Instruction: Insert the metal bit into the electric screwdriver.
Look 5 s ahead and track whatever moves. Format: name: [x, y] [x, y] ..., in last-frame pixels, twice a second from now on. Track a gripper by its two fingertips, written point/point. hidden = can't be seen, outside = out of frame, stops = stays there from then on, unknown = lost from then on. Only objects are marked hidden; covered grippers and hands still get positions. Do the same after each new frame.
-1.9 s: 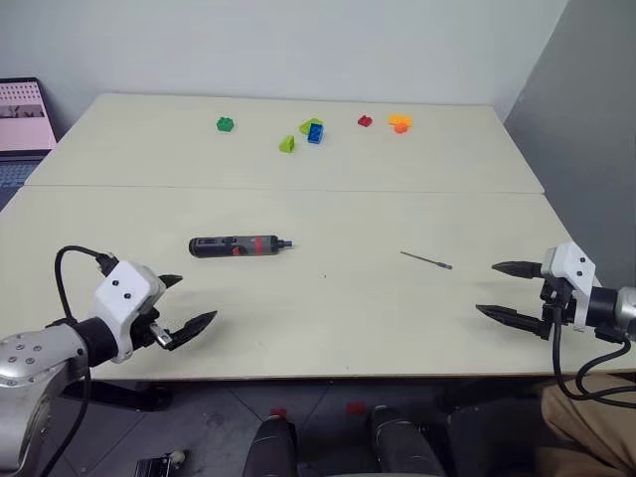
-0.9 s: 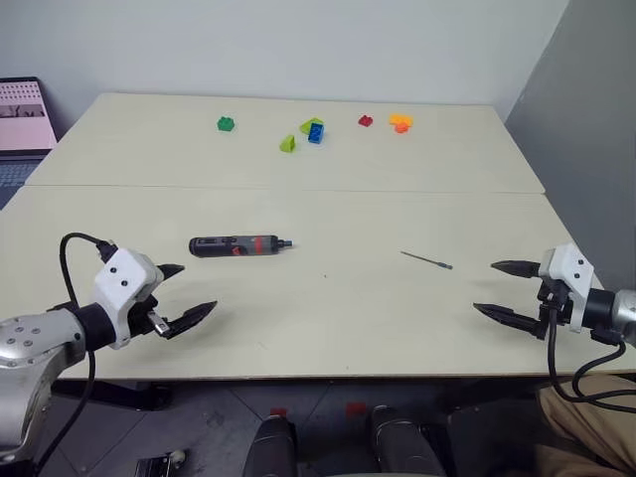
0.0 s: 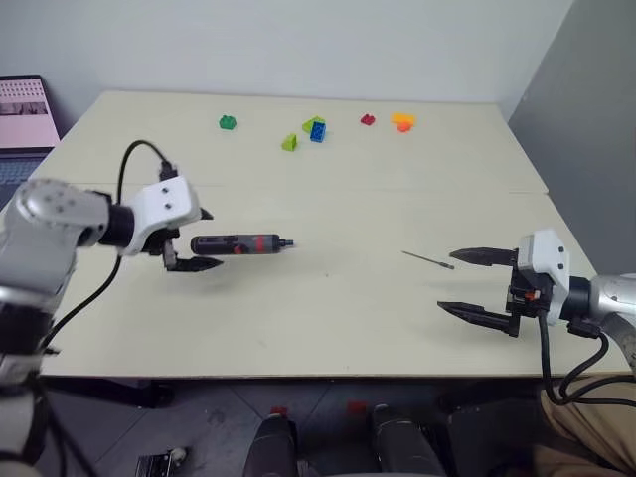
black electric screwdriver: [240, 245] [240, 245] [243, 244] [246, 242] [255, 239] [289, 230] [323, 220] [322, 220] [316, 225] stops
left gripper: [214, 219]/[224, 262] [252, 230]/[265, 260] [260, 233]/[269, 258] [267, 236]/[272, 255] [277, 234]/[281, 248] [305, 210]/[314, 224] [332, 187]/[347, 199] [324, 186]/[342, 197] [314, 192]/[333, 203] [317, 194]/[335, 206] [322, 194]/[340, 206]
right gripper: [448, 254]/[436, 302] [413, 267]/[404, 319] [411, 270]/[401, 323] [410, 273]/[398, 327] [409, 270]/[398, 323] [413, 246]/[398, 299] [417, 222]/[398, 275] [417, 211]/[400, 263] [421, 209]/[407, 258] [432, 217]/[420, 254] [431, 236]/[424, 263]

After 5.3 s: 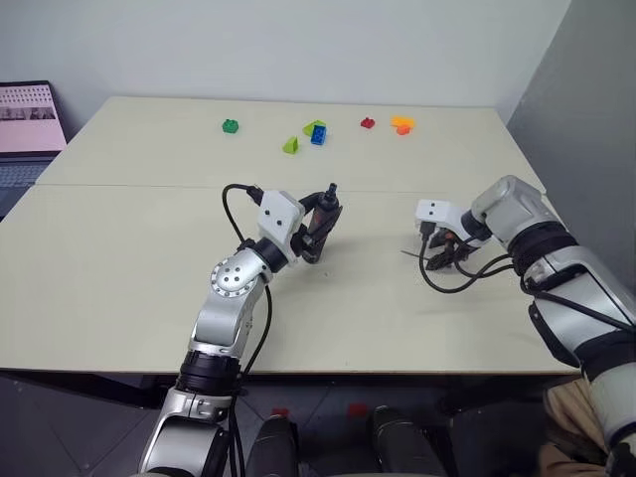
black electric screwdriver: [321, 226] [332, 227] [346, 228] [358, 236] [355, 241] [348, 233] stops
long metal bit: [426, 259] [425, 228] [424, 190] [425, 149] [412, 132] [388, 131] [372, 134] [361, 143] [355, 147] stops
left gripper: [326, 194]/[343, 207] [336, 194]/[354, 207] [348, 194]/[368, 207] [360, 201]/[380, 214] [359, 208]/[377, 221] [350, 200]/[368, 211] stops
right gripper: [430, 247]/[426, 268] [427, 223]/[424, 236] [423, 189]/[422, 197] [421, 153]/[420, 157] [407, 138]/[405, 142] [384, 137]/[382, 141] [368, 139]/[366, 143] [357, 148]/[355, 152] [352, 151]/[350, 155] stops

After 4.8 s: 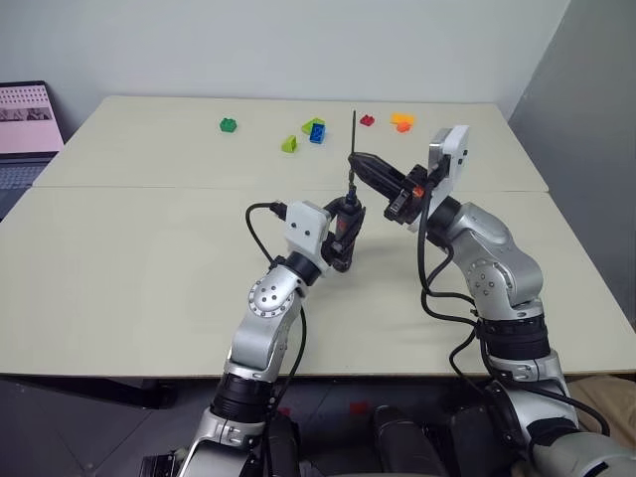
long metal bit: [353, 150] [357, 146] [355, 151] [356, 154] [357, 156] [363, 158] [361, 157] [357, 154] [356, 154] [353, 151] [362, 144]
right gripper: [350, 155]/[348, 159] [354, 151]/[352, 155] [352, 156]/[350, 160] [353, 158]/[351, 162] [354, 164]/[352, 168] [357, 168]/[356, 172] [355, 168]/[354, 172] [353, 170]/[352, 174] [353, 170]/[352, 174] [349, 168]/[348, 172] [356, 160]/[355, 164]

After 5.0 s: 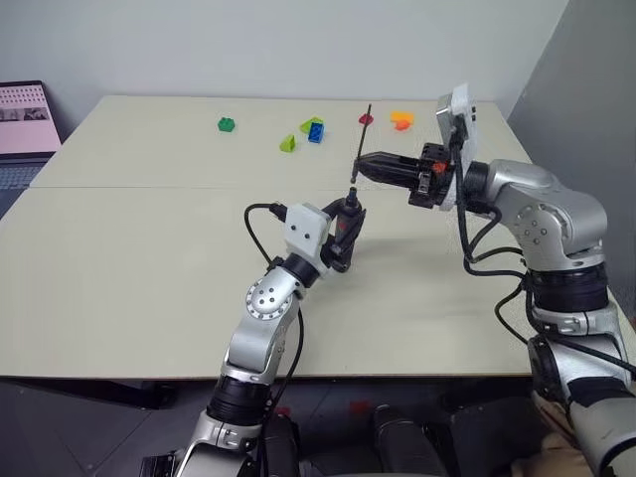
black electric screwdriver: [346, 232] [347, 232] [346, 234] [344, 245] [351, 250] [355, 252] stops
long metal bit: [362, 144] [357, 150] [356, 150] [375, 138] [375, 150] [375, 153] [375, 166] [373, 171] [373, 167] [372, 167] [369, 174]
left gripper: [347, 200]/[367, 210] [347, 200]/[367, 210] [345, 202]/[366, 212] [346, 211]/[366, 225] [352, 216]/[372, 231] [356, 218]/[376, 235] stops
right gripper: [356, 160]/[355, 164] [352, 166]/[352, 170] [351, 166]/[351, 170] [366, 156]/[365, 161] [367, 168]/[366, 172] [367, 171]/[366, 175] [367, 182]/[366, 186] [367, 187]/[366, 191] [366, 185]/[365, 189] [365, 185]/[364, 189] [364, 190]/[363, 194]

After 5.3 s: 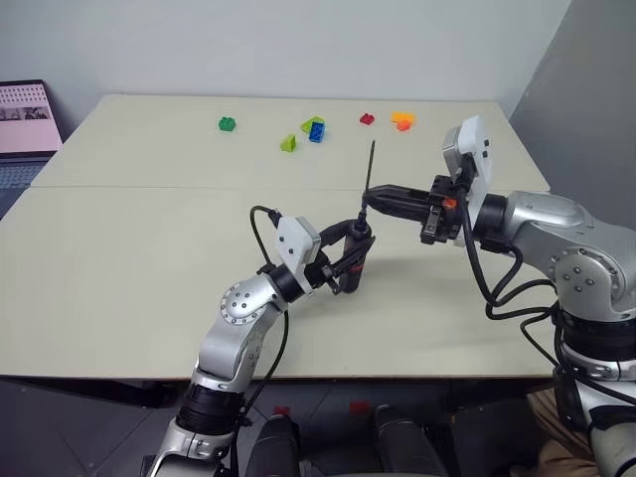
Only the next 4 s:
black electric screwdriver: [355, 254] [355, 254] [356, 254] [356, 254] [356, 254] [357, 253] [295, 188] [314, 236] [312, 235]
long metal bit: [368, 179] [369, 181] [367, 184] [367, 188] [370, 191] [372, 190] [362, 161] [381, 237] [376, 245]
left gripper: [356, 221]/[376, 236] [356, 221]/[376, 236] [357, 221]/[376, 238] [356, 222]/[376, 238] [356, 222]/[376, 237] [359, 221]/[379, 237] [325, 175]/[331, 190] [336, 230]/[339, 245] [317, 182]/[326, 218]
right gripper: [364, 193]/[363, 197] [364, 194]/[363, 198] [363, 196]/[362, 200] [363, 200]/[362, 204] [364, 203]/[363, 208] [397, 177]/[385, 212] [468, 198]/[445, 245] [462, 217]/[444, 273] [459, 224]/[444, 278]

